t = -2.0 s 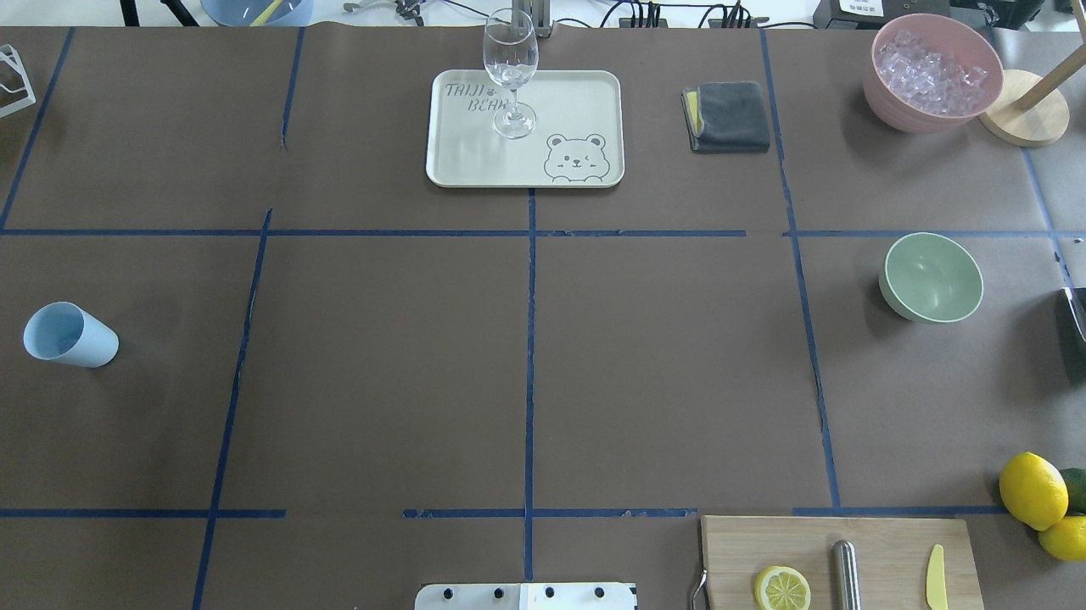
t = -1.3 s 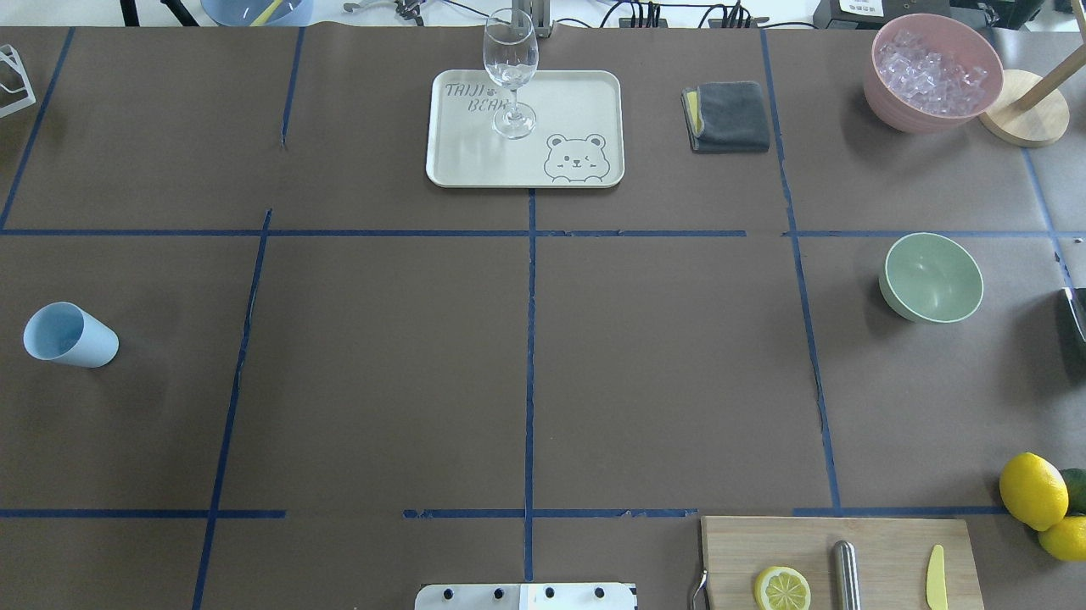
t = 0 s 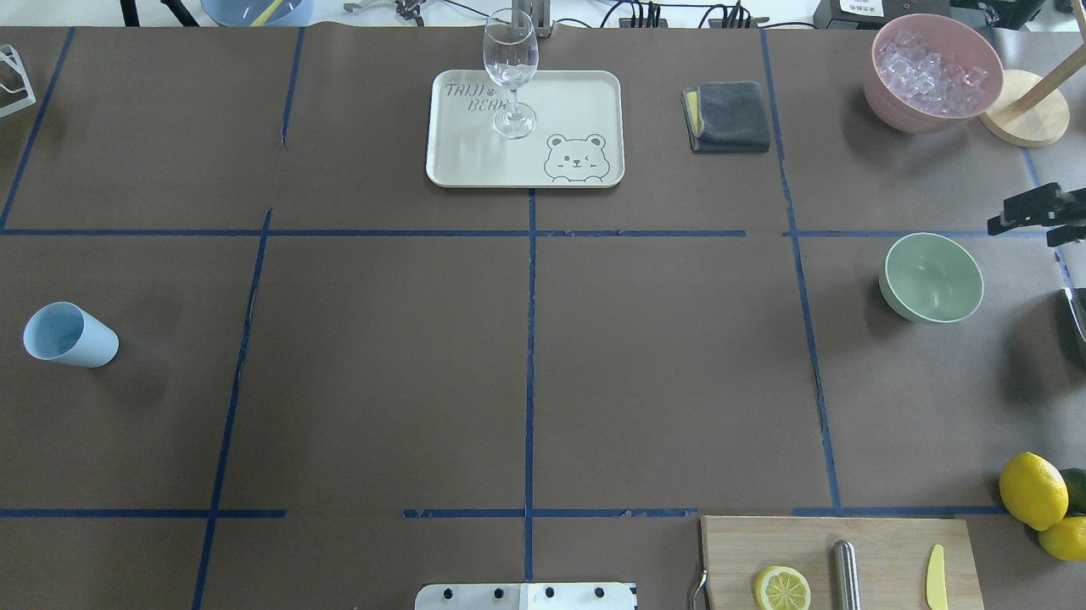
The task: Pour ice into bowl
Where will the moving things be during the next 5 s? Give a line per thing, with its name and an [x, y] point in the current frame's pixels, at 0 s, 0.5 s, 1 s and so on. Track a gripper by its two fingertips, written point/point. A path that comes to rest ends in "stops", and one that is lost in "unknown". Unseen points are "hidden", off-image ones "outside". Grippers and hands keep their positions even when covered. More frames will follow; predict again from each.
green bowl: [932, 278] [932, 278] [931, 278] [921, 284] [844, 259] [759, 231] [654, 230] [566, 254] [511, 285] [492, 286] [482, 287]
robot's left gripper: outside outside outside outside outside/[6, 280] outside/[28, 333] outside/[55, 368] [28, 359]/[93, 354] [26, 342]/[92, 337] [67, 341]/[129, 337] [70, 336]/[126, 332]
robot's right gripper: [996, 228]/[1051, 238] [949, 276]/[1004, 281] [942, 294]/[986, 297] [948, 291]/[951, 291] [926, 278]/[929, 278] [823, 249]/[826, 250] [689, 254]/[692, 255] [608, 288]/[611, 290] [561, 312]/[564, 313] [539, 312]/[543, 314] [536, 311]/[539, 312]

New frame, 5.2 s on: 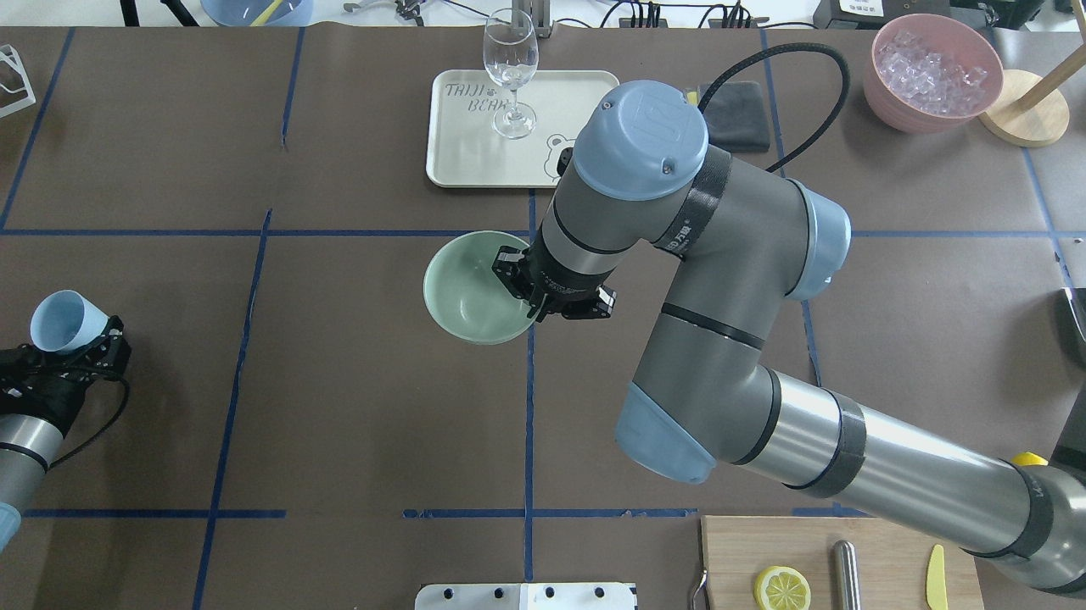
green bowl: [480, 288] [439, 306] [408, 322] [400, 333] stops
light blue cup: [73, 324] [68, 286] [66, 251] [71, 223] [124, 211] [213, 238] [265, 271] [286, 282] stops
clear ice cubes: hidden hidden hidden hidden hidden [222, 254] [265, 278] [283, 289] hidden hidden [338, 317]
robot's left gripper: [68, 327]/[119, 324] [74, 293]/[124, 292] [63, 249]/[117, 249] [67, 220]/[125, 228] [122, 206]/[180, 219] [195, 230]/[249, 246] [246, 264]/[297, 283] [253, 252]/[294, 278] [266, 255]/[290, 284] [274, 255]/[283, 285] [280, 250]/[279, 278]
robot's right gripper: [534, 313]/[537, 314] [504, 328]/[507, 330] [452, 342]/[455, 343] [429, 341]/[448, 346] [421, 300]/[485, 320] [529, 280]/[593, 302] [577, 279]/[640, 298] [588, 281]/[651, 299] stops

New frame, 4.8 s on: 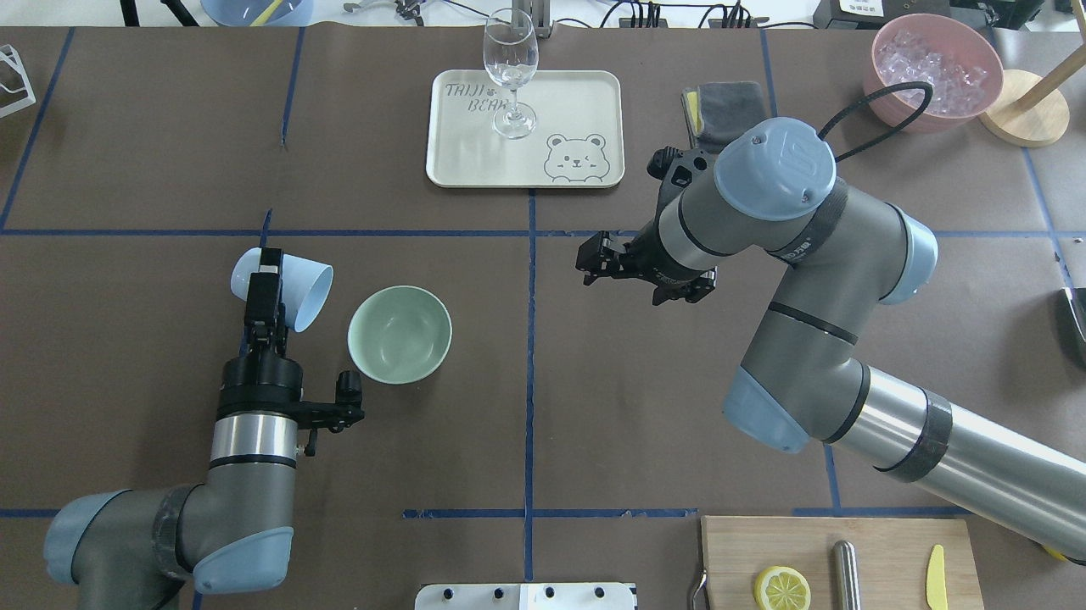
light blue cup: [283, 286] [287, 284] [287, 283] [289, 283] [295, 285] [293, 292] [253, 290] [141, 280] [78, 281] [48, 289] [34, 293]
clear ice cubes: hidden [360, 324] [409, 341] stops
robot's left gripper: [276, 252]/[279, 281] [284, 248]/[279, 275] [286, 250]/[278, 276] [286, 246]/[280, 273] [294, 248]/[291, 282] [284, 255]/[290, 295] [214, 256]/[241, 298] [98, 253]/[143, 293] [44, 268]/[100, 300] [24, 281]/[81, 304] [32, 287]/[85, 301]
robot's right gripper: [589, 279]/[652, 297] [588, 278]/[651, 297] [588, 277]/[651, 296] [586, 278]/[649, 297] [584, 279]/[647, 298] [579, 281]/[642, 299] [567, 284]/[631, 303] [548, 303]/[613, 320] [528, 319]/[592, 335] [507, 328]/[572, 343] [461, 315]/[526, 330]

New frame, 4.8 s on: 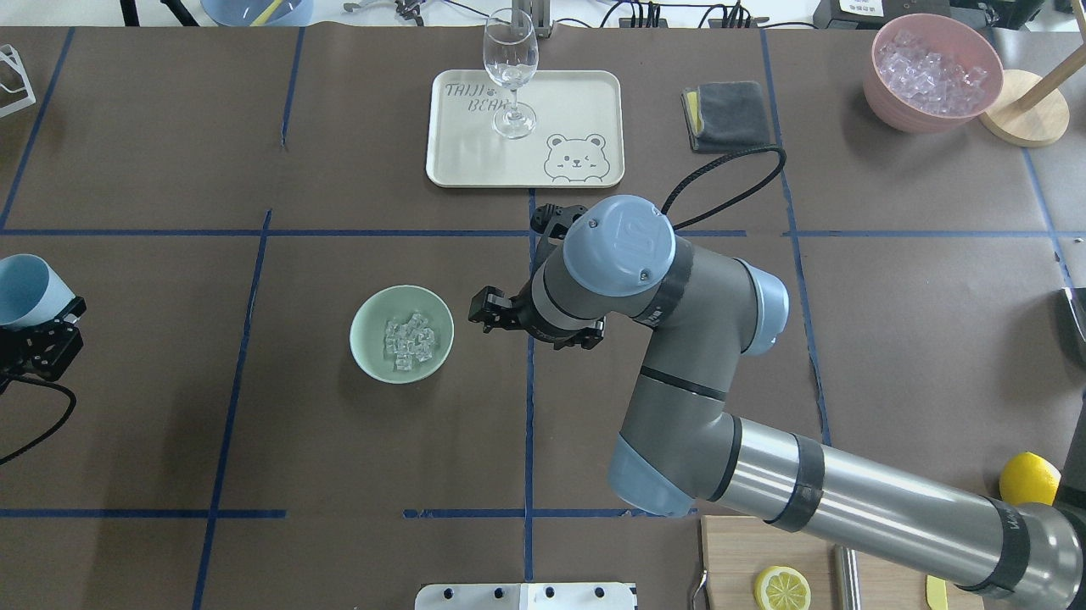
green bowl: [402, 334] [402, 334] [402, 334] [402, 319] [401, 299] [424, 277] [515, 256] [576, 237] [640, 250] [746, 276] [826, 296]
light blue cup: [31, 293] [40, 292] [43, 291] [48, 294] [52, 298] [60, 302] [73, 307] [79, 314] stops
clear ice cubes: [409, 341] [409, 341] [409, 341] [408, 328] [408, 310] [431, 291] [517, 273] [572, 253] [633, 266] [732, 292] [809, 310]
robot's left gripper: [28, 286]/[83, 302] [41, 287]/[94, 299] [47, 288]/[99, 298] [51, 289]/[102, 298] [65, 298]/[113, 302] [65, 300]/[113, 301] [74, 307]/[122, 308] [67, 315]/[131, 317] [28, 304]/[97, 309] [2, 271]/[78, 282] outside/[65, 254]
robot's right gripper: [486, 325]/[551, 340] [431, 304]/[496, 318] [419, 329]/[476, 339] [436, 341]/[456, 344] [441, 323]/[444, 323] [481, 282]/[484, 282] [576, 267]/[579, 267] [629, 248]/[632, 248] [685, 258]/[688, 259] [807, 287]/[810, 287] [962, 323]/[964, 322]

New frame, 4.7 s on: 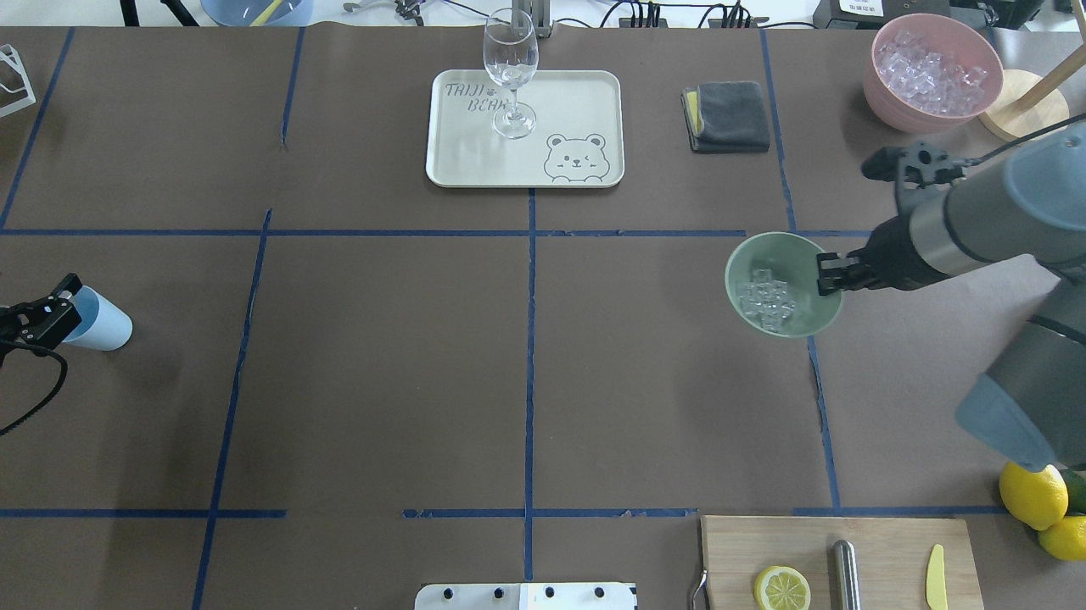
green bowl: [784, 285] [847, 302] [909, 319] [944, 329] stops
clear ice cubes: [767, 300] [829, 315] [891, 329] [925, 337] stops
robot's left gripper: outside/[75, 272] outside/[58, 245] outside/[21, 240] outside outside outside outside outside stops
robot's right gripper: [867, 295]/[870, 295] [978, 332]/[981, 332] [967, 323]/[976, 322] [986, 301]/[1032, 296] outside outside outside outside outside stops

